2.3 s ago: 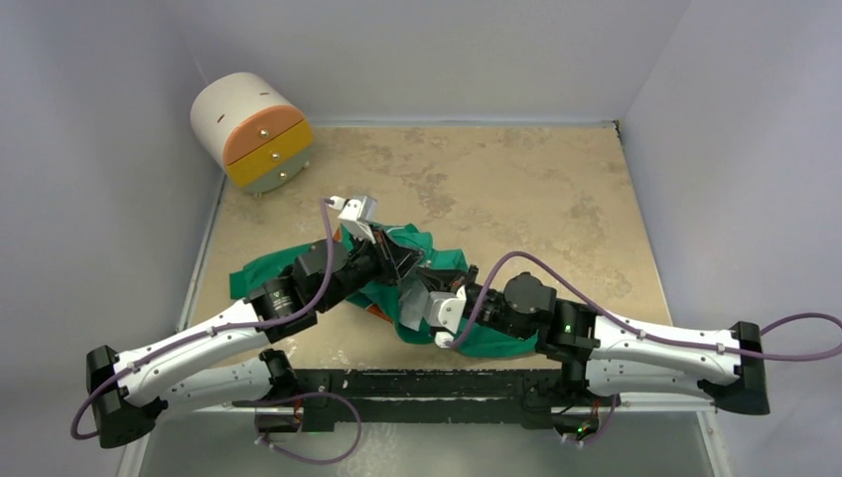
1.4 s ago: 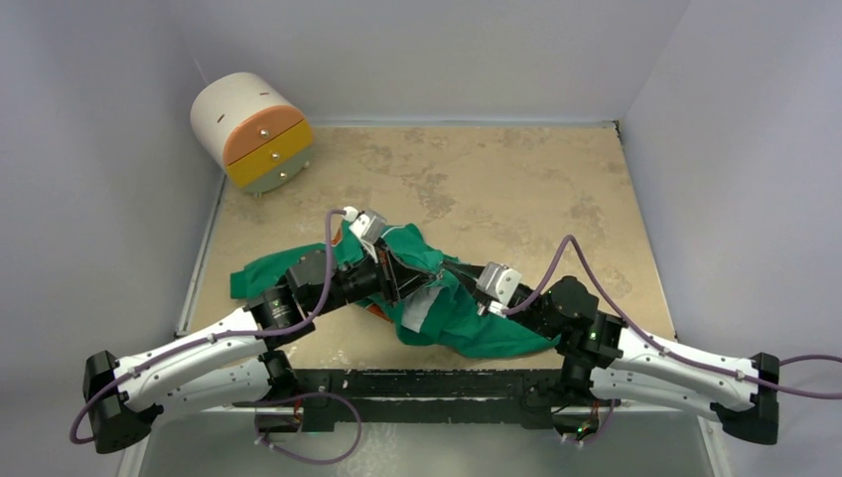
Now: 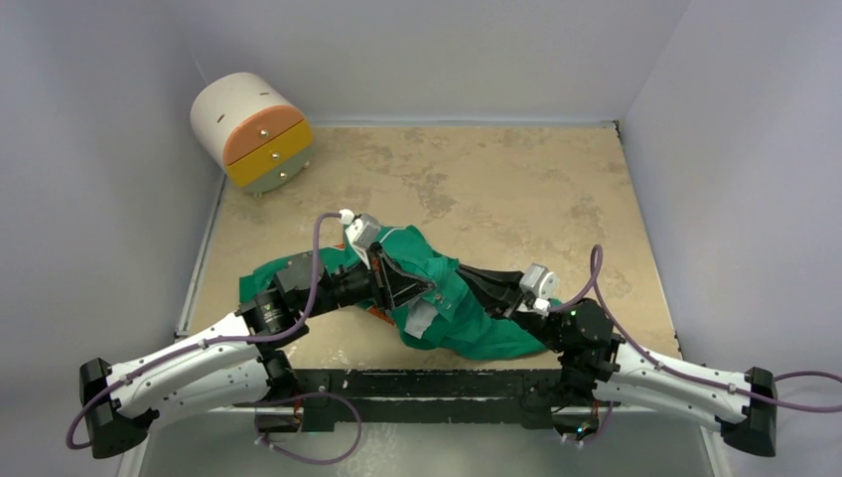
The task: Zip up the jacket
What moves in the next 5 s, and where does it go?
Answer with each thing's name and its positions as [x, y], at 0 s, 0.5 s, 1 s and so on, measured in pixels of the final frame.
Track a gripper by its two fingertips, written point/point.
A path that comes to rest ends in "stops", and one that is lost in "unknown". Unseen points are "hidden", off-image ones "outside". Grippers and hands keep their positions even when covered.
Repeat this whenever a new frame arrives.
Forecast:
robot's right gripper: [457, 268]/[458, 266] [450, 305]/[458, 286] [445, 319]/[451, 300] [438, 316]/[442, 305] [434, 318]/[436, 310] [432, 317]/[433, 310] [430, 314]/[430, 314] [445, 302]/[445, 302] [445, 291]/[445, 291] [447, 281]/[447, 281] [445, 285]/[445, 285]

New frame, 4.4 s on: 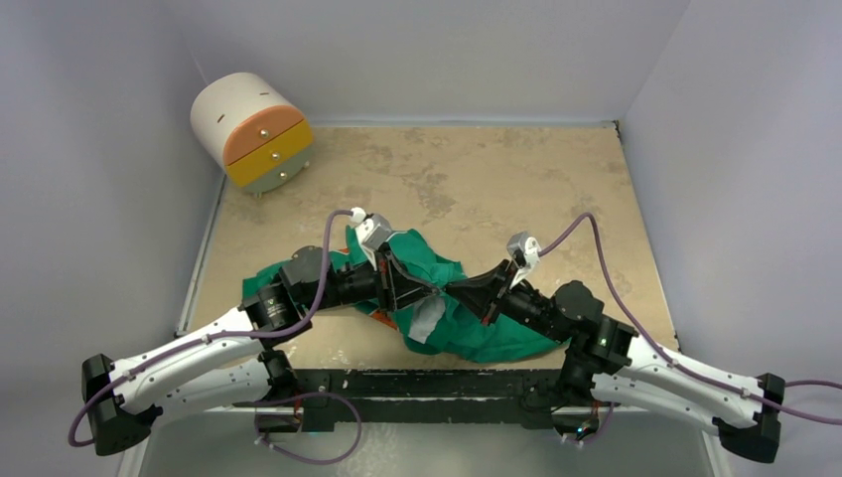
robot's left gripper: [438, 290]/[438, 291] [436, 286]/[436, 287] [427, 275]/[429, 278] [402, 273]/[411, 279] [405, 272]/[422, 279] [411, 278]/[425, 281] [416, 277]/[423, 277] [418, 276]/[418, 276] [417, 278]/[418, 278] stops
robot's right gripper: [447, 282]/[447, 282] [446, 283]/[446, 283] [430, 290]/[430, 290] [426, 286]/[426, 286] [420, 287]/[420, 287] [419, 286]/[419, 286] [419, 291]/[419, 291] [420, 292]/[420, 292] [423, 285]/[423, 285] [427, 279]/[427, 279] [440, 264]/[440, 264]

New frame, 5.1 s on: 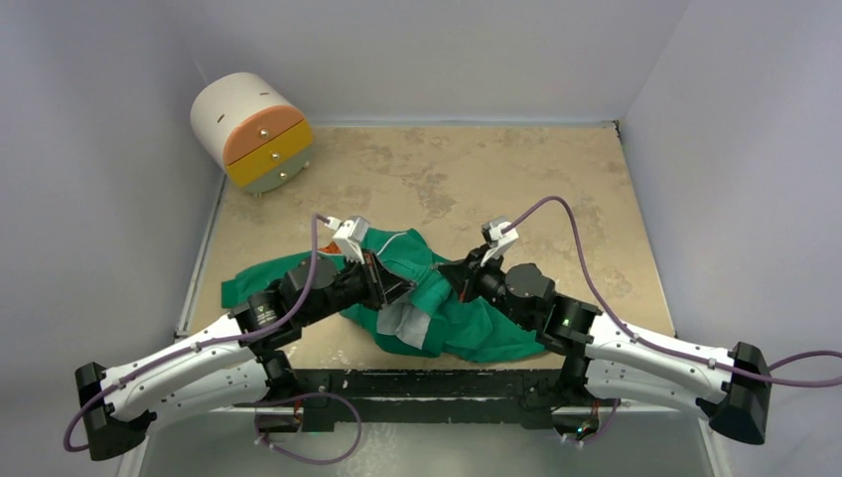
green jacket: [407, 296] [414, 297] [426, 294] [448, 267] [452, 260] [451, 264] [453, 270] [451, 273] [445, 280] [458, 261] [464, 240]
robot's left gripper: [414, 284]/[415, 284] [388, 297]/[388, 298] [352, 306]/[352, 306] [314, 303]/[314, 303] [374, 291]/[377, 293] [429, 274]/[432, 275] [443, 278]/[446, 278] [438, 283]/[439, 283] [401, 304]/[401, 303] [401, 301]/[402, 301] [401, 246]/[405, 245]
robot's right gripper: [442, 263]/[442, 263] [451, 252]/[451, 252] [475, 236]/[475, 236] [516, 203]/[516, 203] [506, 187]/[506, 187] [459, 244]/[459, 244] [478, 249]/[478, 249] [484, 251]/[484, 251] [512, 227]/[512, 227] [520, 197]/[520, 197] [505, 152]/[505, 152]

